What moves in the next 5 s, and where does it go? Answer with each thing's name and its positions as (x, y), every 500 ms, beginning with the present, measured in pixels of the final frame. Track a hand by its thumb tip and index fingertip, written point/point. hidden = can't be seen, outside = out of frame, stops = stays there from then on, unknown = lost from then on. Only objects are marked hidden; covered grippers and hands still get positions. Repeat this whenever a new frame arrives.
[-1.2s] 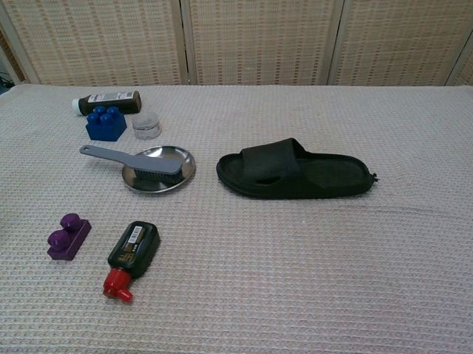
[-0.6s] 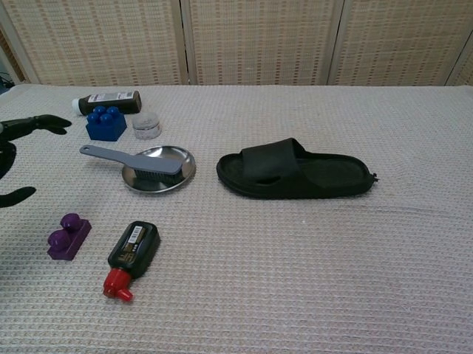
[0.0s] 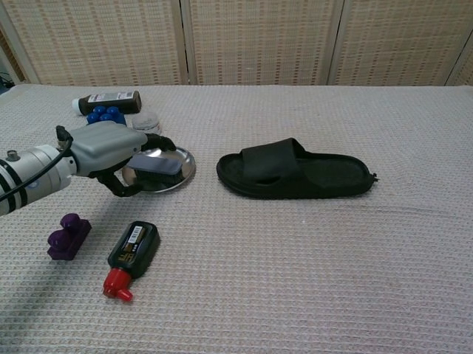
grey shoe brush: (136, 164) (135, 164) (134, 163) (148, 154) (183, 144) (221, 144) (242, 145) (231, 148) (245, 150) (242, 149) (220, 147)
left robot hand: (141, 187)/(174, 149) (139, 180)/(165, 151) (136, 180)/(159, 156) (149, 169)/(170, 145) (183, 158)/(203, 134) (220, 163)/(240, 134) (238, 168)/(259, 135) (227, 166)/(247, 136) (240, 166)/(261, 139) (236, 164)/(258, 137) (214, 163)/(236, 135)
right robot hand: outside outside outside outside (381, 187)/(332, 159) (372, 200)/(326, 176) (370, 205)/(324, 180) (370, 205)/(323, 180) (371, 206)/(324, 181) (375, 197)/(326, 171) (386, 176)/(335, 146)

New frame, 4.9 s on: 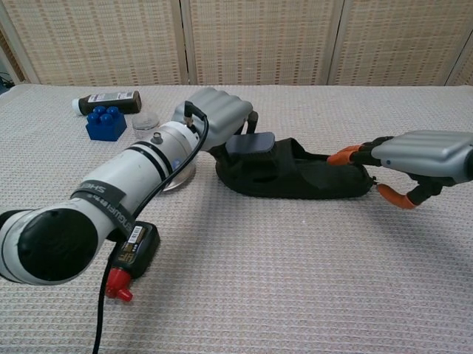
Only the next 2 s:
grey shoe brush: (234, 147) (166, 148) (154, 159) (148, 157) (149, 159)
left robot hand: (228, 162)/(250, 134) (160, 164)/(182, 139) (146, 177)/(172, 148) (154, 174)/(189, 134) (110, 172)/(141, 114)
right robot hand: (378, 187)/(328, 161) (420, 129)/(363, 85) (416, 132)/(358, 88) (425, 130)/(368, 83) outside

